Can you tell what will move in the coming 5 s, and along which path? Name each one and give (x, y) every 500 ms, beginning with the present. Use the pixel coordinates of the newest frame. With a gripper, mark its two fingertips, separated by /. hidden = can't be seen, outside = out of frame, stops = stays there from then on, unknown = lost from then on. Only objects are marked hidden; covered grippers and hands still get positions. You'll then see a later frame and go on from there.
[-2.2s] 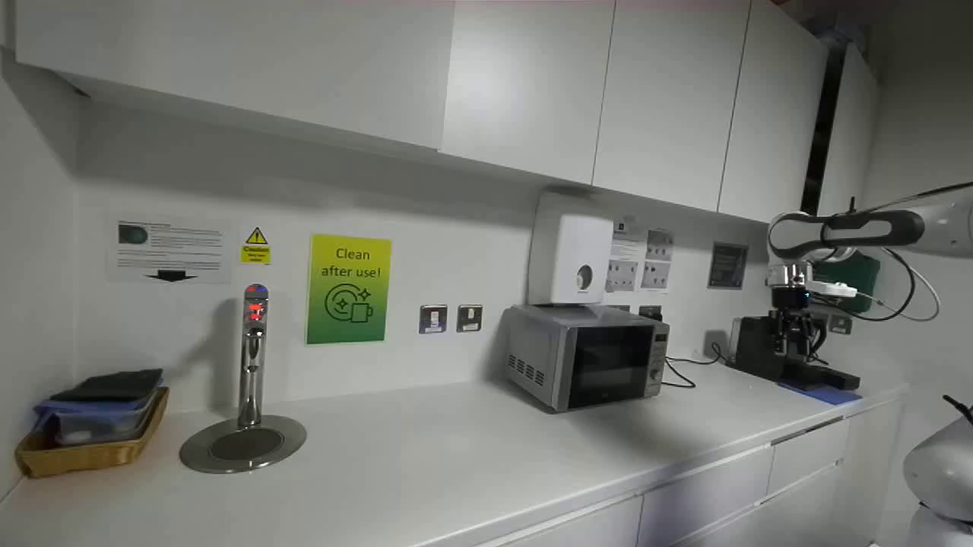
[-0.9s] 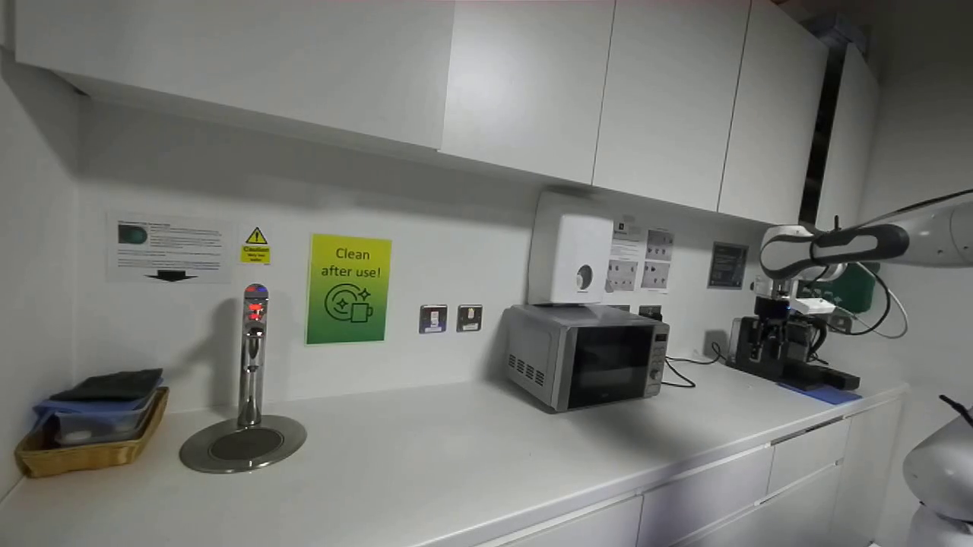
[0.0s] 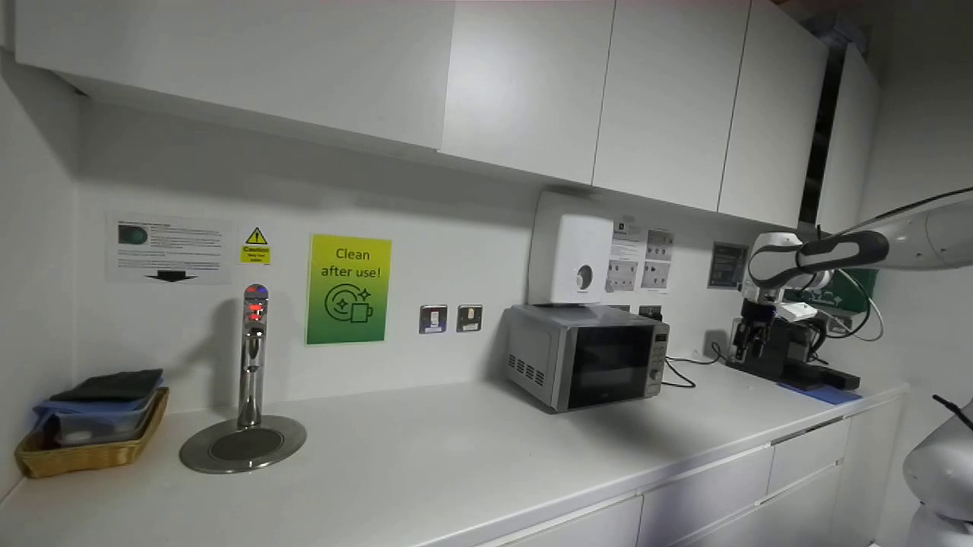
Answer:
gripper: (754, 356)/(739, 361) (754, 356)/(739, 362) (754, 356)/(739, 362) (754, 356)/(739, 362) (754, 356)/(739, 362) (745, 362)/(727, 365) (727, 361)/(709, 363) (711, 362)/(702, 362) (711, 362)/(702, 363) (705, 364)/(705, 364) (698, 362)/(698, 362)

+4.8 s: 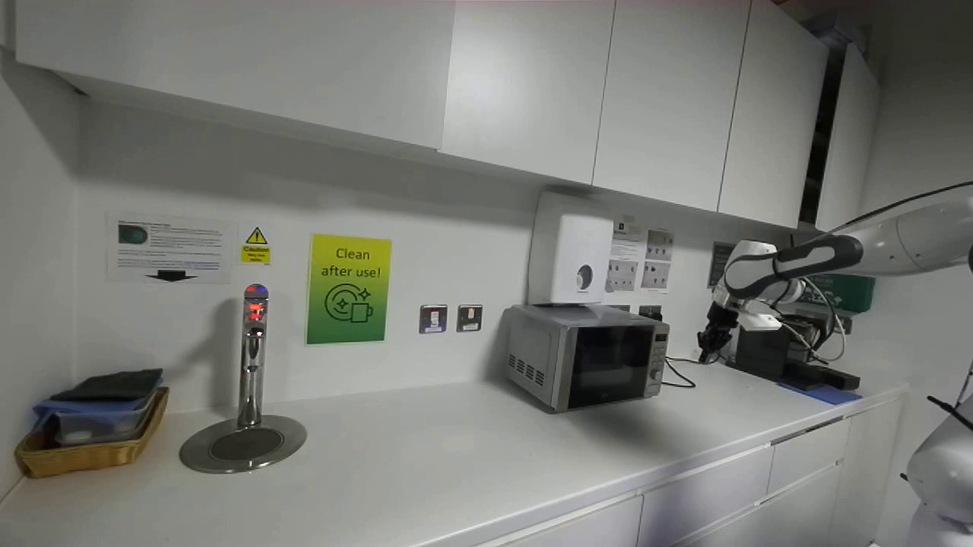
gripper: (702, 363)/(702, 363) (690, 363)/(689, 363) (677, 360)/(677, 360) (668, 350)/(668, 350) (664, 345)/(664, 345) (671, 350)/(671, 350) (672, 355)/(672, 355) (671, 361)/(671, 361) stops

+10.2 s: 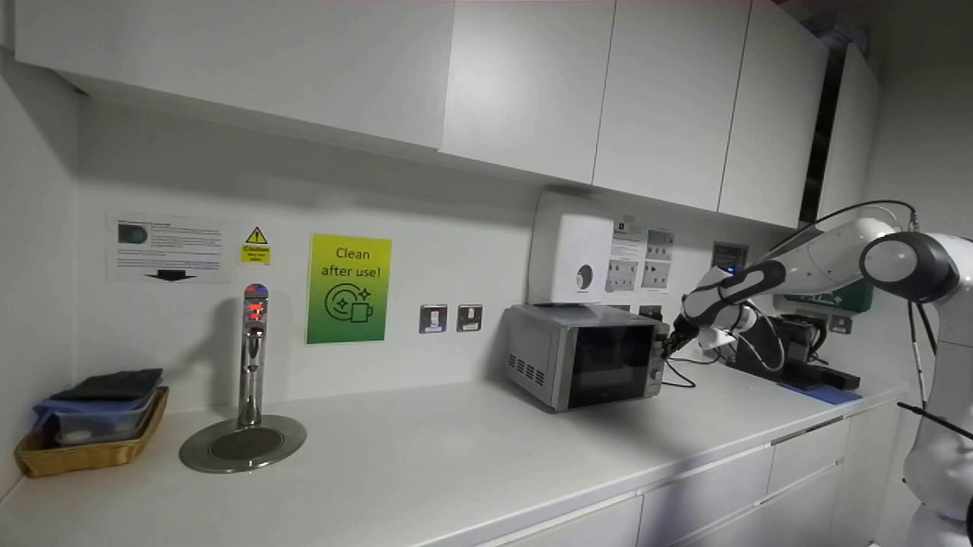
gripper: (663, 359)/(663, 359) (659, 358)/(659, 358) (658, 355)/(658, 355) (658, 353)/(658, 353) (658, 353)/(657, 353) (658, 354)/(657, 354) (663, 362)/(663, 362) (672, 367)/(672, 367) (684, 357)/(684, 357) (690, 349)/(690, 349) (687, 348)/(687, 348)

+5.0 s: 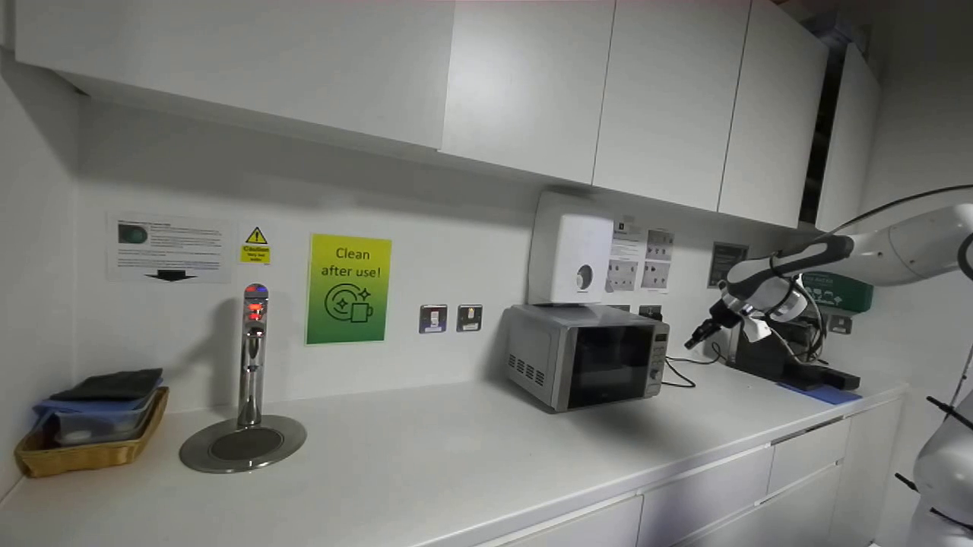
gripper: (687, 348)/(687, 348) (682, 348)/(682, 348) (674, 348)/(674, 348) (667, 352)/(667, 352) (662, 354)/(662, 354) stops

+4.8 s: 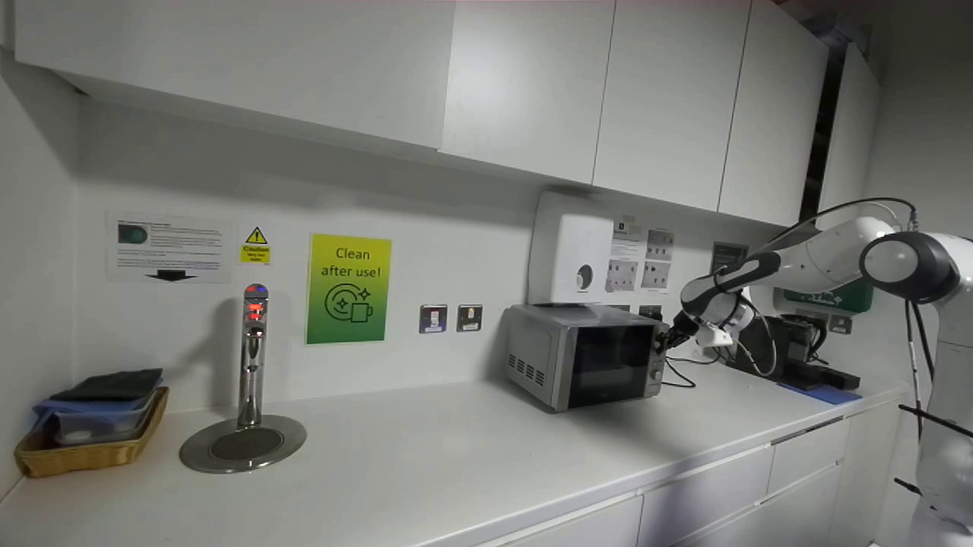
gripper: (658, 354)/(658, 354) (658, 354)/(658, 354) (657, 355)/(657, 355) (661, 353)/(661, 353) (684, 364)/(683, 364) (692, 362)/(692, 362) (691, 349)/(691, 349) (691, 347)/(691, 347) (687, 355)/(687, 355) (676, 357)/(676, 357) (668, 356)/(668, 356)

